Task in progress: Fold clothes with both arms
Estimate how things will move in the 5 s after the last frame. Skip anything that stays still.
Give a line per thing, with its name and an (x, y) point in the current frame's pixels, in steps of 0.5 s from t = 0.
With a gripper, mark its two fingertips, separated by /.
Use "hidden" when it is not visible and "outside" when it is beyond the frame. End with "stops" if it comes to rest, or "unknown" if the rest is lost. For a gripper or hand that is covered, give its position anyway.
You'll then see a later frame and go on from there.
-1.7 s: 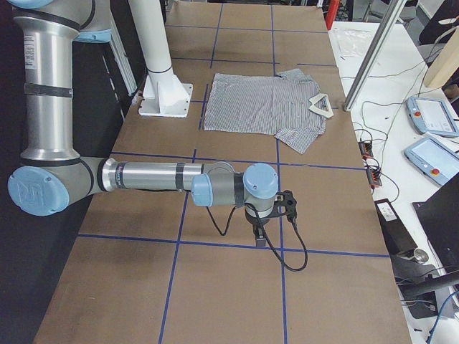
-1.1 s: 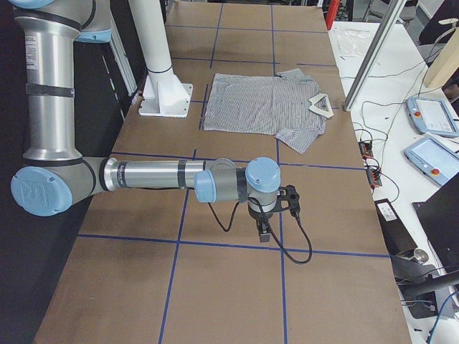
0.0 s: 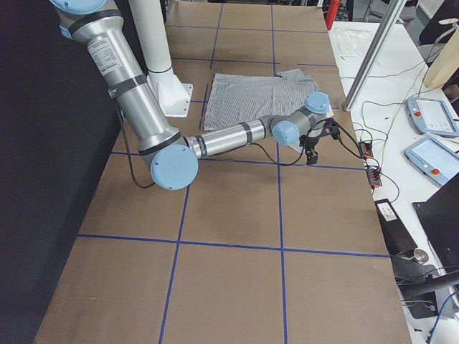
robot's left gripper: outside/(277, 5) (283, 5)/(279, 10) (285, 9)/(283, 14) (286, 8)/(283, 14) (286, 8)/(283, 14) (286, 8)/(283, 14) (286, 8)/(283, 14) (286, 8)/(284, 14) (287, 8)/(284, 14) (292, 18)/(290, 25) (291, 47)/(293, 54)
robot's right gripper: (301, 147)/(308, 164) (302, 130)/(305, 144) (303, 135)/(305, 149) (304, 143)/(306, 155) (305, 147)/(306, 153) (306, 141)/(306, 141) (300, 116)/(300, 116) (300, 111)/(300, 111) (304, 109)/(304, 109) (303, 103)/(305, 111) (296, 96)/(297, 109)

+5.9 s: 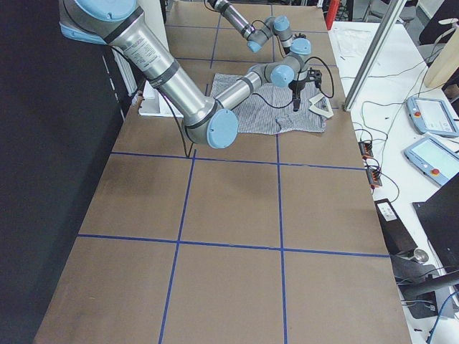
robot's left gripper: (296, 65)/(298, 72) (296, 67)/(298, 73) (297, 70)/(298, 74) (300, 71)/(300, 72) (300, 78)/(300, 79) (294, 92)/(295, 92) (298, 85)/(302, 91) (300, 75)/(305, 83) (291, 78)/(295, 86) (286, 82)/(289, 90) (286, 83)/(289, 89)
robot's right gripper: (294, 98)/(295, 111) (294, 98)/(295, 111) (294, 100)/(295, 113) (293, 102)/(294, 115) (293, 106)/(294, 119) stops

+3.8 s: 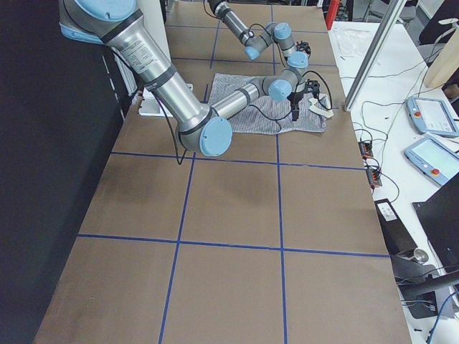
robot's left gripper: (296, 75)/(301, 83) (287, 81)/(290, 89) (286, 83)/(289, 90) (287, 84)/(288, 88) (285, 80)/(288, 85) (284, 78)/(287, 84) (271, 63)/(271, 71) (261, 55)/(260, 61) stops
robot's right gripper: (292, 107)/(294, 121) (292, 107)/(294, 121) (292, 107)/(294, 121) (292, 107)/(294, 121) (292, 108)/(294, 122) (292, 110)/(293, 124) (280, 112)/(281, 126) (234, 116)/(231, 130) (212, 119)/(207, 131) (208, 121)/(204, 133) (207, 123)/(203, 133)

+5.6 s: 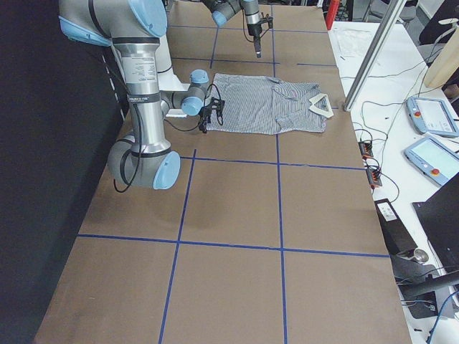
robot's left gripper: (259, 52)/(259, 58) (259, 52)/(259, 58) (259, 52)/(259, 58) (259, 52)/(259, 59) (232, 60)/(236, 67) (213, 70)/(217, 77) (211, 72)/(215, 79) (214, 71)/(218, 78) (214, 71)/(218, 78) (215, 73)/(218, 78) (216, 75)/(217, 76)
robot's right gripper: (209, 123)/(205, 133) (210, 124)/(207, 132) (209, 125)/(208, 129) (210, 125)/(210, 125) (212, 119)/(212, 119) stops

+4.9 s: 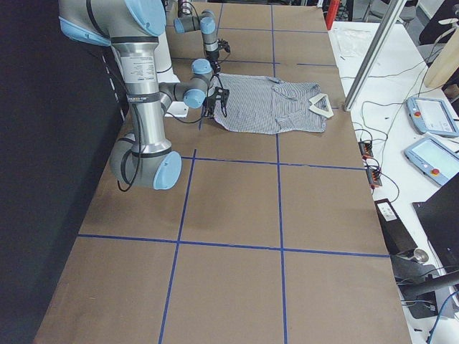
striped polo shirt: (267, 105) (266, 103) (264, 102) (257, 101) (250, 100) (257, 100) (264, 99) (271, 99) (273, 100) stops
robot's left gripper: (216, 75)/(217, 77) (217, 74)/(217, 74) (213, 67)/(214, 67) (197, 58)/(197, 58) (200, 55)/(201, 56) (227, 53)/(227, 53) (255, 56)/(255, 57) (275, 64)/(275, 64) (281, 68)/(282, 68) stops
robot's right gripper: (212, 118)/(212, 118) (213, 118)/(212, 118) (208, 115)/(208, 115) (192, 105)/(192, 106) (202, 104)/(202, 105) (237, 103)/(237, 104) (269, 110)/(269, 110) (292, 112)/(292, 113) (302, 116)/(302, 117) stops

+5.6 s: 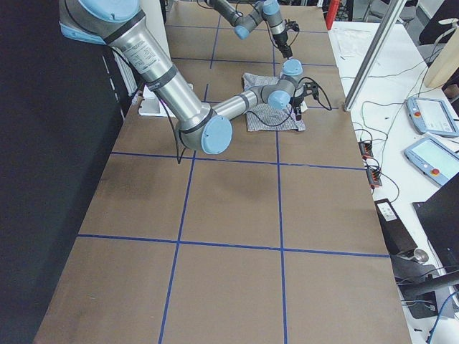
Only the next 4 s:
striped polo shirt: (275, 102) (275, 102) (275, 102) (275, 102) (272, 103) (266, 105) (256, 110) (241, 116) (226, 123)
robot's left gripper: (286, 60)/(290, 63) (287, 48)/(292, 53) (285, 43)/(290, 49) (284, 43)/(290, 48) (284, 43)/(290, 48) (284, 42)/(290, 47) (283, 43)/(288, 47) (277, 47)/(281, 52) (259, 58)/(263, 62)
robot's right gripper: (297, 113)/(298, 120) (276, 114)/(276, 128) (260, 118)/(259, 133) (254, 122)/(253, 134) (253, 125)/(252, 131) (247, 126)/(247, 126) (217, 129)/(217, 129) (184, 133)/(184, 133) (187, 120)/(185, 128)

